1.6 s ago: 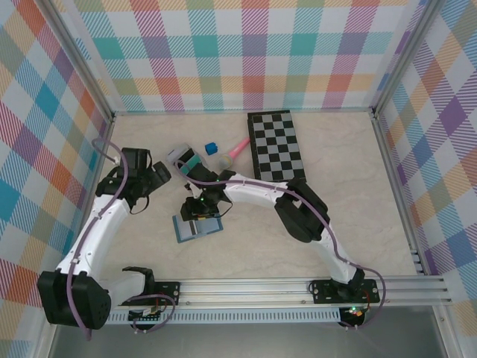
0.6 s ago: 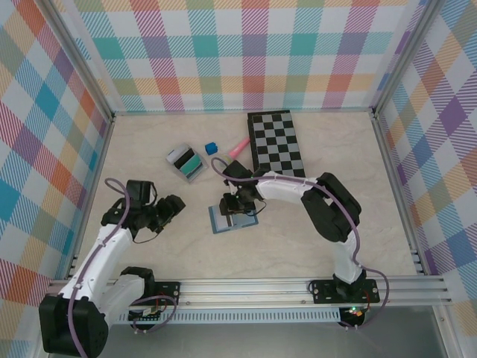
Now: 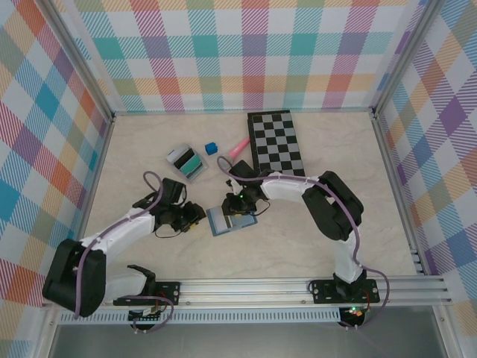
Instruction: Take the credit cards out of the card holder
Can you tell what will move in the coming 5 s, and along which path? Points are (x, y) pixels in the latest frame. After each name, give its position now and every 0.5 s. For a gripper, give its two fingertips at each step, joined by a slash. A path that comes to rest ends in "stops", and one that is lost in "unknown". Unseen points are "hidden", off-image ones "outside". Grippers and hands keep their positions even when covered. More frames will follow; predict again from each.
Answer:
white card with black stripe: (223, 219) (223, 219) (223, 219) (225, 219) (226, 218) (226, 218) (226, 218) (229, 210) (233, 196) (236, 187) (232, 188)
robot's left gripper: (200, 223)/(207, 222) (213, 222)/(215, 222) (214, 222)/(214, 222) (213, 223)/(215, 222) (212, 223)/(214, 223) (212, 224)/(214, 223) (213, 223)/(214, 223) (205, 217)/(217, 216) (216, 196)/(236, 195) (231, 190)/(241, 190) (234, 188)/(235, 188)
robot's right gripper: (226, 211)/(232, 210) (226, 213)/(230, 213) (226, 214)/(229, 214) (229, 212)/(229, 212) (230, 210)/(235, 210) (228, 213)/(233, 214) (228, 214)/(230, 214) (241, 202)/(241, 202) (247, 187)/(247, 187) (243, 182)/(243, 182) (243, 180)/(243, 180)

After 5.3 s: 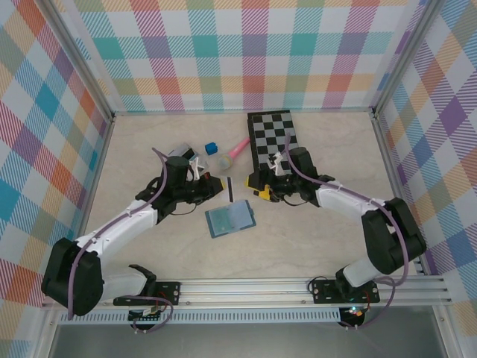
white card with black stripe: (225, 190) hidden hidden (177, 152) stops
robot's left gripper: (227, 190)/(227, 190) (216, 161)/(216, 161) (192, 135)/(192, 135) (182, 144)/(182, 144) (182, 150)/(182, 150) (179, 144)/(182, 150) (165, 132)/(181, 142) (154, 182)/(180, 181) (151, 199)/(176, 194) (152, 203)/(177, 198) (155, 205)/(180, 200)
robot's right gripper: (245, 182)/(255, 189) (254, 181)/(272, 188) (249, 183)/(268, 189) (245, 185)/(263, 192) (245, 186)/(262, 193) (245, 186)/(261, 193) (238, 186)/(256, 190) (225, 210)/(246, 205) (212, 226)/(232, 216) (215, 223)/(233, 214) (217, 221)/(232, 215)

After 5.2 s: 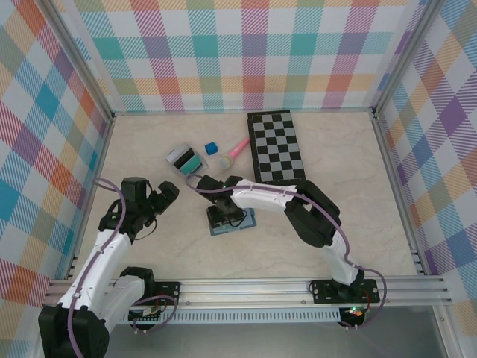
robot's left gripper: (157, 205)/(181, 200) (169, 206)/(190, 202) (193, 208)/(203, 206) (213, 214)/(218, 213) (215, 212)/(220, 212) (216, 213)/(220, 213) (213, 210)/(218, 210) (215, 213)/(218, 213) (216, 213)/(219, 213) (216, 214)/(220, 213) (220, 212)/(222, 212)
robot's right gripper: (217, 219)/(231, 215) (220, 215)/(233, 213) (225, 212)/(232, 210) stops

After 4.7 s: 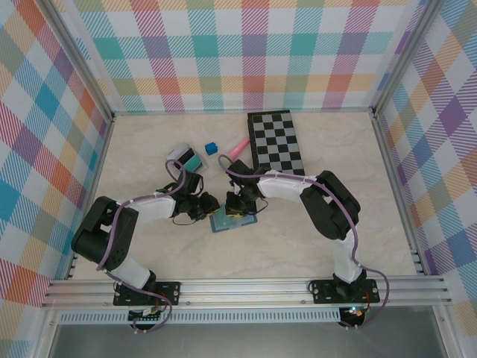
teal credit card: (227, 216) (226, 215) (225, 214) (232, 214) (235, 214) (236, 214) (236, 214) (236, 214) (236, 214) (222, 210) (212, 207)
robot's left gripper: (218, 213)/(222, 213) (220, 211)/(220, 211) (217, 211)/(217, 211) (242, 204)/(248, 205) (226, 197)/(233, 197) (226, 213)/(230, 213) (228, 217)/(232, 217) (231, 217)/(235, 216) (232, 216)/(233, 216) (225, 216)/(225, 216) (203, 201)/(203, 201)
robot's right gripper: (229, 212)/(232, 212) (227, 212)/(232, 212) (225, 202)/(240, 203) (246, 190)/(261, 193) (248, 192)/(257, 192) (241, 204)/(245, 204) (244, 207)/(247, 207) (243, 208)/(246, 208) (243, 208)/(246, 208) (243, 208)/(246, 208) (236, 192)/(250, 192)

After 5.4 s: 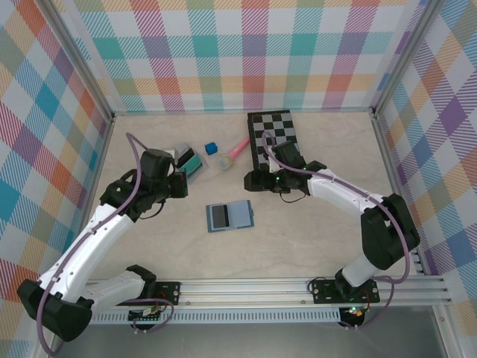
robot's left gripper: (184, 185)/(184, 185) (193, 161)/(193, 161) (193, 153)/(193, 153) (193, 159)/(193, 159) (191, 160)/(193, 163) (178, 155)/(189, 161) (176, 202)/(192, 202) (188, 217)/(202, 216) (209, 217)/(213, 216) (213, 220)/(215, 220) (211, 225)/(212, 225)
robot's right gripper: (247, 182)/(269, 182) (264, 175)/(286, 174) (267, 176)/(289, 176) (266, 175)/(287, 176) (265, 175)/(286, 176) (262, 177)/(282, 178) (226, 201)/(239, 201) (222, 211)/(230, 211) stops

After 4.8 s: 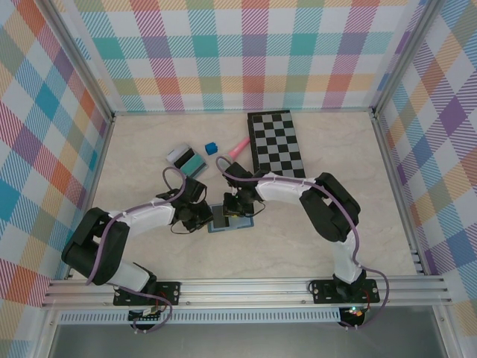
black credit card: (221, 216) (220, 216) (221, 216) (224, 217) (225, 217) (225, 217) (228, 215) (235, 206) (236, 188) (232, 178) (231, 175)
robot's left gripper: (211, 224)/(213, 224) (212, 225)/(212, 225) (212, 225)/(212, 225) (212, 225)/(212, 225) (212, 225)/(212, 225) (212, 225)/(212, 225) (211, 225)/(212, 225) (208, 225)/(212, 225) (205, 200)/(222, 202) (224, 188)/(234, 190) (229, 186)/(230, 186)
robot's right gripper: (227, 211)/(230, 211) (224, 211)/(227, 211) (224, 212)/(227, 212) (228, 212)/(229, 212) (229, 212)/(235, 212) (227, 212)/(232, 213) (231, 210)/(232, 210) (240, 206)/(240, 206) (242, 185)/(242, 185) (237, 172)/(237, 172) (237, 170)/(237, 171)

